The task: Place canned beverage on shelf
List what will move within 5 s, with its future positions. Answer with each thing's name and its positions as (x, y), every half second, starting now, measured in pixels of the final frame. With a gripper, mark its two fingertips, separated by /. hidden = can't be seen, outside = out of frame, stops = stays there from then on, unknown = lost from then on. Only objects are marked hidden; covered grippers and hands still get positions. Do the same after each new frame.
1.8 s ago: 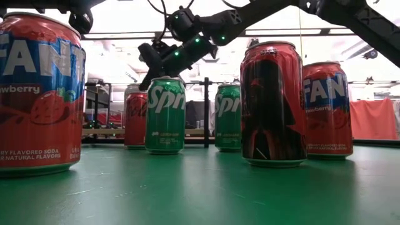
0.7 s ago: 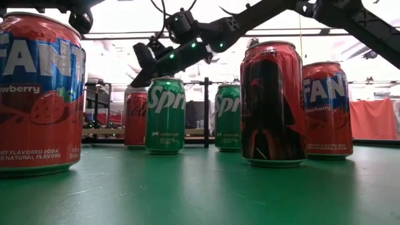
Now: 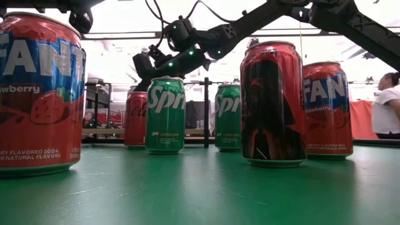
robot's left gripper: outside outside outside outside outside outside (116, 2)/(116, 2) outside (141, 14)/(141, 14) (143, 10)/(143, 10) (144, 36)/(144, 36)
robot's right gripper: (133, 93)/(133, 93) (137, 93)/(137, 93) (140, 93)/(140, 93) (137, 92)/(137, 92) (145, 94)/(145, 94) (147, 95)/(147, 95) (156, 92)/(156, 92) (175, 60)/(175, 60) (179, 62)/(179, 62) (169, 70)/(169, 70) (177, 72)/(177, 72)

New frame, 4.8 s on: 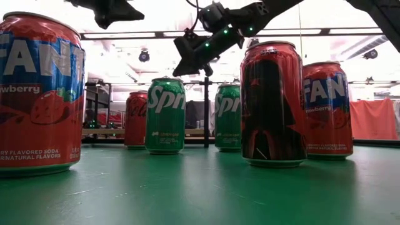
robot's left gripper: (144, 21)/(144, 21) (142, 61)/(142, 61) (148, 85)/(148, 85) (148, 94)/(148, 94) (148, 75)/(148, 75) (148, 86)/(148, 86) (147, 89)/(147, 89) (148, 85)/(148, 85) (146, 88)/(146, 88) (146, 88)/(146, 88) (148, 72)/(148, 72)
robot's right gripper: (172, 76)/(172, 76) (191, 63)/(191, 63) (211, 61)/(211, 61) (226, 53)/(226, 53) (232, 45)/(232, 45) (231, 45)/(231, 45) (230, 45)/(230, 45) (229, 44)/(229, 44) (229, 44)/(229, 44) (229, 44)/(229, 44) (226, 40)/(226, 40)

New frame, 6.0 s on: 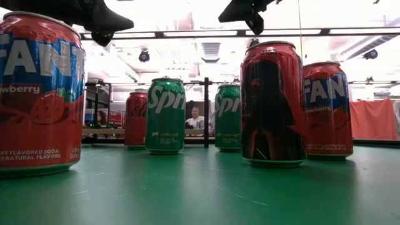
robot's left gripper: (133, 26)/(133, 26) (135, 31)/(135, 31) (136, 34)/(136, 34) (137, 34)/(137, 34) (137, 34)/(137, 34) (137, 34)/(137, 34) (137, 34)/(137, 34) (137, 35)/(137, 35) (137, 36)/(137, 36) (138, 37)/(138, 37) (141, 29)/(141, 29)
robot's right gripper: (218, 21)/(218, 21) (242, 50)/(242, 50) (269, 62)/(269, 62) (261, 78)/(261, 78) (261, 73)/(261, 73) (258, 72)/(262, 74) (253, 72)/(266, 77) (254, 89)/(270, 90) (256, 112)/(271, 109) (258, 108)/(271, 106) (254, 61)/(267, 64)

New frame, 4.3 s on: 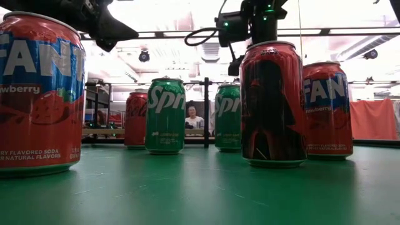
red strawberry Fanta can: hidden hidden hidden (202, 38) (197, 45) (192, 51) (189, 54) (187, 53) (175, 47) (154, 36) (145, 34)
robot's left gripper: (137, 37)/(137, 37) (140, 33)/(140, 33) (143, 25)/(141, 21) (156, 26)/(152, 14) (172, 36)/(171, 26) (175, 46)/(176, 40) (184, 55)/(189, 51) (192, 62)/(197, 59) (180, 57)/(185, 52) (149, 50)/(154, 41) (140, 52)/(143, 44)
robot's right gripper: (257, 109)/(271, 108) (261, 90)/(274, 90) (233, 27)/(245, 37) (199, 28)/(210, 38) (189, 31)/(200, 39) (190, 35)/(202, 44) (189, 37)/(203, 46) (189, 37)/(203, 46) (187, 25)/(205, 39) (190, 29)/(207, 39) (174, 22)/(188, 35)

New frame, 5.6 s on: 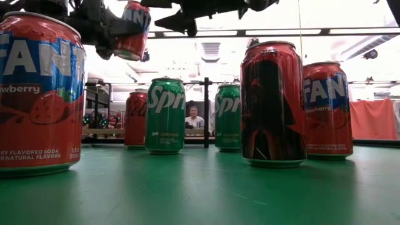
red strawberry Fanta can: (133, 31) (134, 30) (136, 38) (158, 32) (166, 58) (174, 84) (175, 92) (174, 95) stops
robot's left gripper: (142, 40)/(142, 29) (143, 39)/(144, 28) (143, 39)/(144, 25) (137, 33)/(140, 21) (124, 28)/(130, 17) (125, 30)/(130, 19) (127, 34)/(133, 24) stops
robot's right gripper: (141, 4)/(153, 23) (126, 7)/(139, 24) (130, 16)/(141, 29) (148, 16)/(159, 26) (159, 54)/(171, 60) (165, 75)/(178, 79) (162, 85)/(177, 88) (162, 86)/(177, 89) (161, 85)/(175, 89) (160, 86)/(175, 89) (163, 85)/(178, 87)

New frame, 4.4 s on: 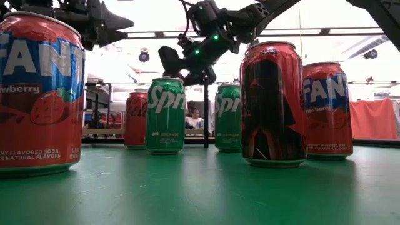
red strawberry Fanta can: (173, 96) (173, 97) (170, 83) (162, 75) (153, 57) (154, 57) (159, 59) (163, 61) (165, 62) (166, 63) (166, 66)
robot's left gripper: (127, 35)/(133, 25) (127, 34)/(133, 24) (127, 35)/(133, 26) (137, 40)/(137, 31) (141, 34)/(143, 27) (150, 38)/(152, 23) (154, 43)/(158, 28) (162, 54)/(169, 40) (164, 54)/(171, 42) stops
robot's right gripper: (161, 86)/(176, 89) (162, 87)/(177, 89) (153, 68)/(168, 72) (149, 61)/(162, 61) (139, 45)/(152, 44) (141, 47)/(154, 44) (150, 52)/(158, 41) (151, 56)/(158, 45) (152, 57)/(159, 46) (152, 57)/(160, 47) (153, 60)/(161, 50)

